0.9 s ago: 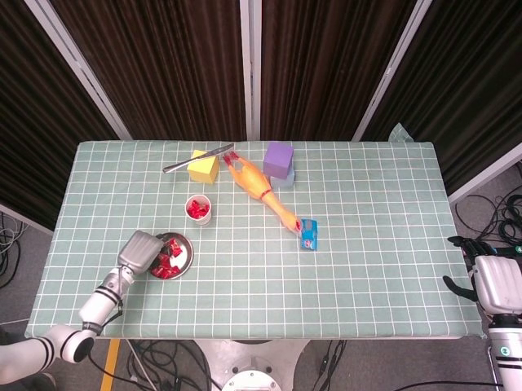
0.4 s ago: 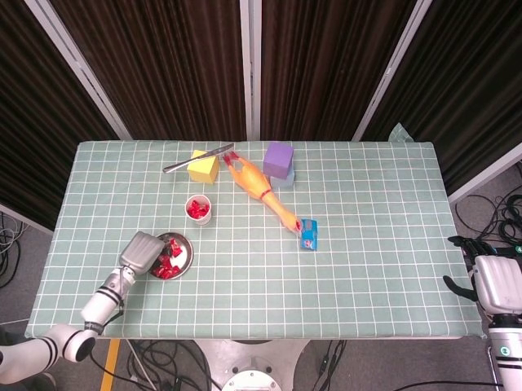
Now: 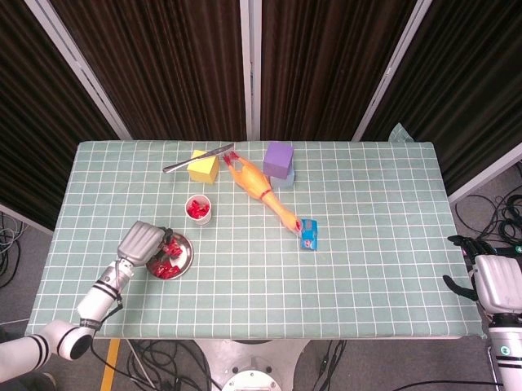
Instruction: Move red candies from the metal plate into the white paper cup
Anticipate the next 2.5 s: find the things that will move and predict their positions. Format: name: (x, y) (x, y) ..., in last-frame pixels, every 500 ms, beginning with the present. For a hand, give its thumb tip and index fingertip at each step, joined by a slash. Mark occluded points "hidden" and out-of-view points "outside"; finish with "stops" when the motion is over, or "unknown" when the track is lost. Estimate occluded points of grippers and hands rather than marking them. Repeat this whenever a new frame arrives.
red wrapped candy: (166, 248) (190, 209) (199, 204) stops
left robot hand: (162, 253)/(168, 243) (187, 214)/(193, 203) (196, 209)/(201, 200) (175, 210)/(183, 186) (114, 229)/(115, 198) (69, 257)/(64, 222)
right robot hand: (445, 276)/(448, 238) (446, 276)/(450, 238) (449, 277)/(454, 239) (450, 276)/(455, 238) (451, 274)/(459, 232) (450, 273)/(462, 224)

